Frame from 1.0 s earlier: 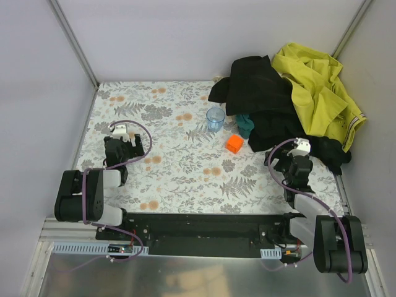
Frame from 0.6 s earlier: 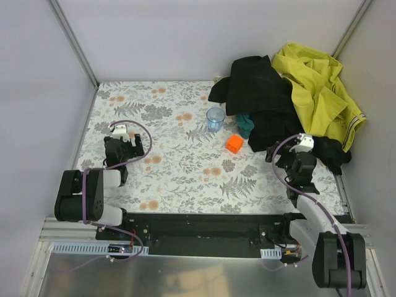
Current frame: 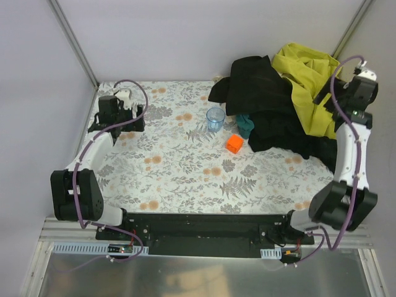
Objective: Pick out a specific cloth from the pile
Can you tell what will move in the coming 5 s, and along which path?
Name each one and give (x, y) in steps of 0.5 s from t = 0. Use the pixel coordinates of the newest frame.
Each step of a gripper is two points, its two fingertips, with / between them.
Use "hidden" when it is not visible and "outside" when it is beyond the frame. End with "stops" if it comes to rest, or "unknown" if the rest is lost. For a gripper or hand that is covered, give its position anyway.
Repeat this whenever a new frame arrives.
yellow cloth with striped trim: (319, 95) (319, 95) (319, 94) (317, 92) (320, 71) (280, 56) (182, 87) (158, 157) (164, 180) (165, 197) (165, 196)
left gripper: (110, 106)/(140, 105) (109, 104)/(140, 108) (106, 103)/(137, 110) (106, 102)/(137, 109) (103, 98)/(135, 104) (99, 93)/(132, 96) (81, 85)/(118, 85) (66, 78)/(106, 78) (65, 78)/(105, 78) (70, 81)/(109, 81) (86, 93)/(121, 93)
right gripper: (316, 103)/(329, 111) (327, 99)/(340, 101) (328, 99)/(339, 100) (333, 100)/(338, 102) (353, 64)/(356, 67) (325, 24)/(328, 28) (240, 13)/(240, 20) (171, 86)/(172, 92) (158, 144)/(160, 148) (157, 189)/(162, 189) (167, 183)/(180, 181)

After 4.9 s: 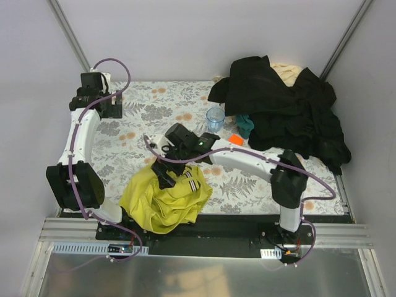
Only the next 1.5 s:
left gripper: (84, 92)/(119, 92) (100, 104)/(132, 104) (101, 110)/(131, 108) (100, 115)/(130, 111)
right gripper: (161, 188)/(174, 184) (218, 148)/(228, 154) (256, 151)/(268, 157) (273, 152)/(286, 158)

